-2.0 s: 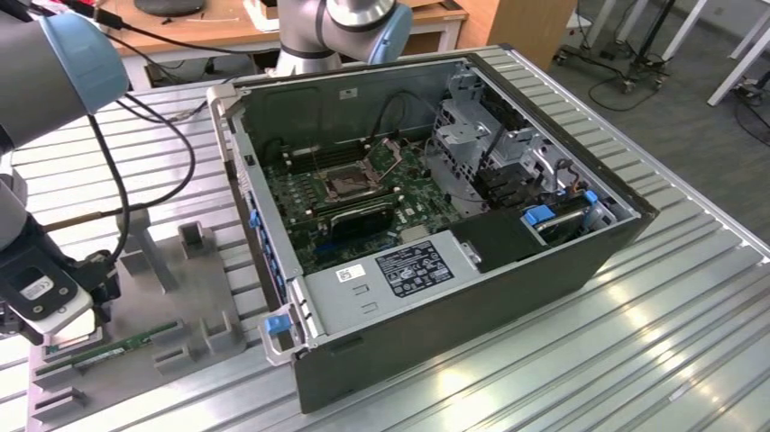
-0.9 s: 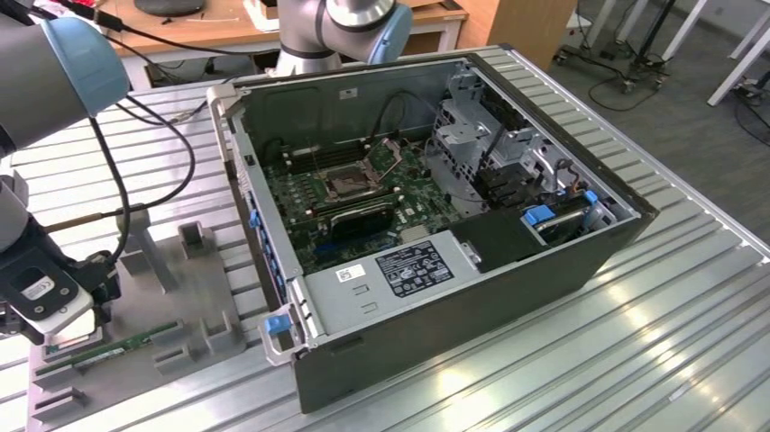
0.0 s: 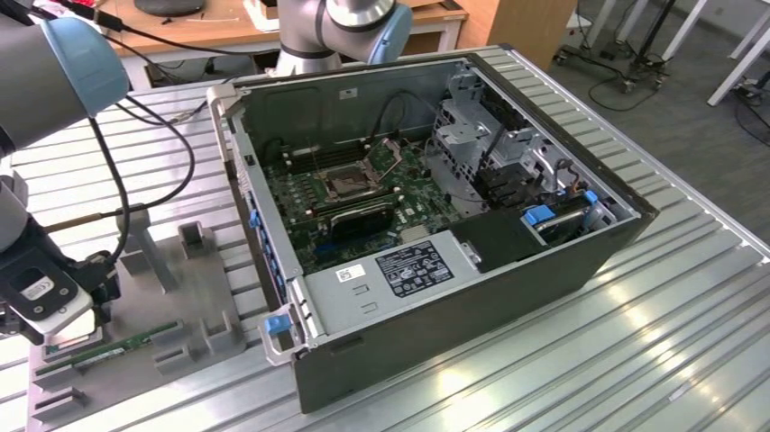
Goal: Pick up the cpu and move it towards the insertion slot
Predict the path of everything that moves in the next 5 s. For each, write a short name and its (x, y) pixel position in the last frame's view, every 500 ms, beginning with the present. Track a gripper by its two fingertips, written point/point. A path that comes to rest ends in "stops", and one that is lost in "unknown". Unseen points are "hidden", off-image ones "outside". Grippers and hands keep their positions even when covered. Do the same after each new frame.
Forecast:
square silver CPU: (70, 329) (70, 329) (70, 329) (70, 329) (70, 329) (70, 329) (70, 329) (69, 328) (65, 324) (62, 320) (58, 315)

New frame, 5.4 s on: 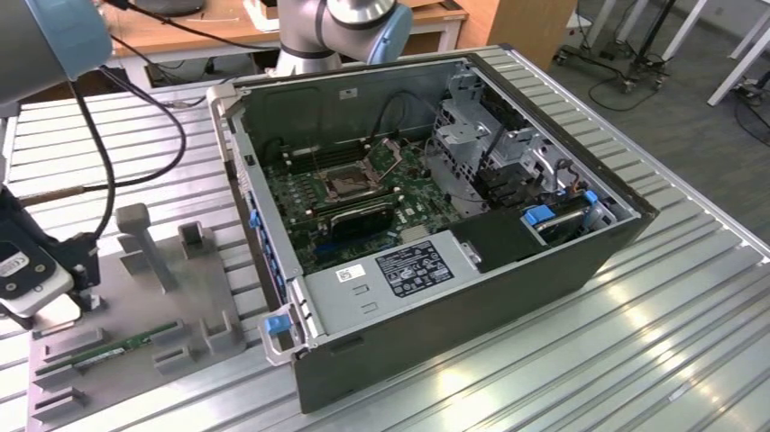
square silver CPU: (55, 312) (50, 307) (45, 301) (44, 300) (43, 300) (42, 299) (39, 296) (33, 291) (25, 283) (15, 273) (7, 265)
gripper: (147, 354)/(105, 369) (144, 349)/(101, 365) (141, 345)/(98, 361) (141, 345)/(97, 360) (141, 345)/(97, 360) (140, 344)/(96, 359) (139, 342)/(95, 357) (137, 338)/(91, 354) (132, 331)/(85, 347) (127, 324)/(79, 340) (123, 318)/(73, 334)

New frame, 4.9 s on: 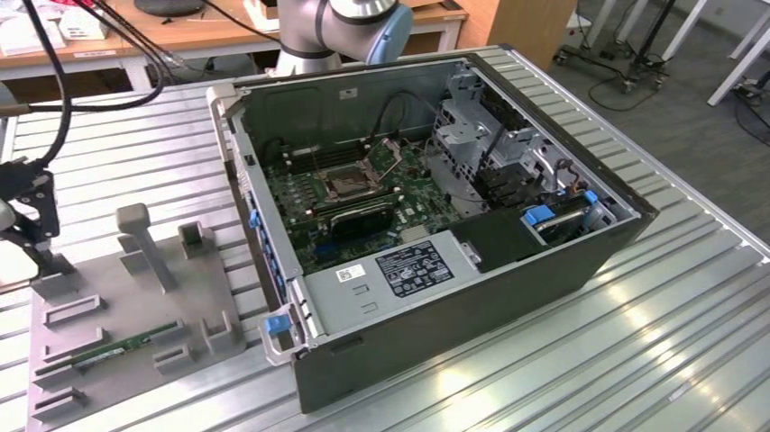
gripper: (123, 319)/(74, 335) (120, 313)/(69, 329) (119, 312)/(69, 328) (119, 312)/(69, 328) (118, 310)/(67, 326) (113, 304)/(61, 320) (107, 295)/(53, 311) (102, 288)/(47, 304) stops

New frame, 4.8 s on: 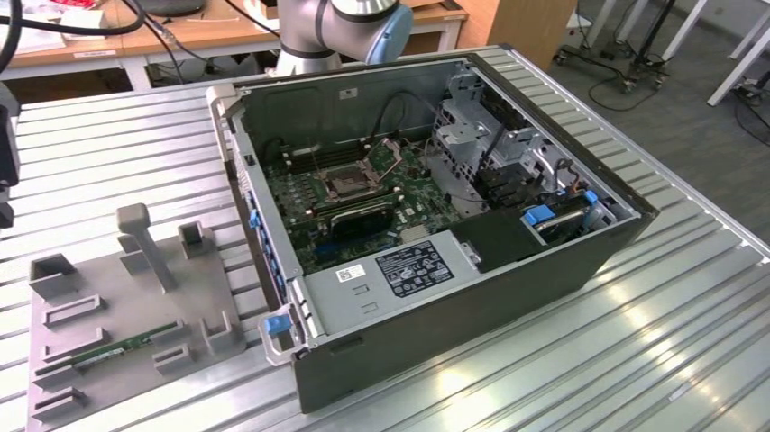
gripper: (101, 285)/(45, 301) (105, 284)/(49, 301) (110, 283)/(55, 299) (116, 281)/(61, 297) (118, 281)/(64, 297) (119, 280)/(65, 296) (120, 280)/(66, 296) (124, 279)/(71, 294) (131, 277)/(78, 292) stops

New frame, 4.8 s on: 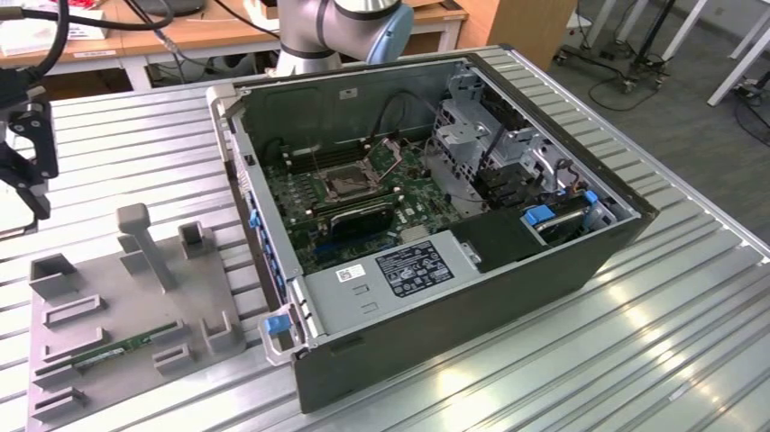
square silver CPU: (6, 212) (5, 211) (4, 210) (6, 209) (11, 208) (16, 208) (23, 207) (31, 206) (39, 204) (48, 202) (58, 200)
gripper: (131, 276)/(78, 292) (130, 274)/(76, 289) (130, 274)/(76, 289) (132, 273)/(78, 289) (136, 272)/(83, 287) (140, 271)/(87, 286) (146, 269)/(93, 284) (152, 267)/(101, 282) (159, 265)/(108, 280) (167, 263)/(117, 277) (175, 260)/(125, 275)

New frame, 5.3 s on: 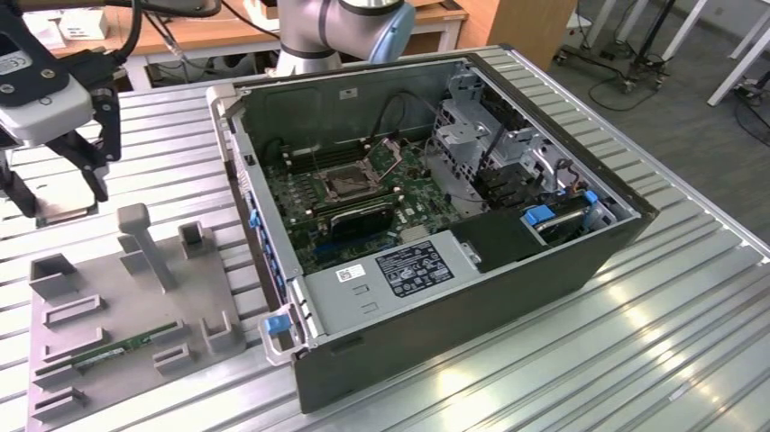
square silver CPU: (64, 199) (76, 197) (88, 194) (93, 193) (92, 192) (91, 189) (94, 187) (99, 185) (105, 183) (111, 181) (115, 179)
gripper: (181, 259)/(131, 273) (190, 256)/(142, 270) (199, 254)/(152, 268) (202, 253)/(154, 267) (202, 252)/(154, 266) (201, 250)/(153, 264) (200, 248)/(152, 262) (200, 247)/(152, 261) (201, 247)/(153, 260) (210, 244)/(163, 258) (222, 241)/(176, 254)

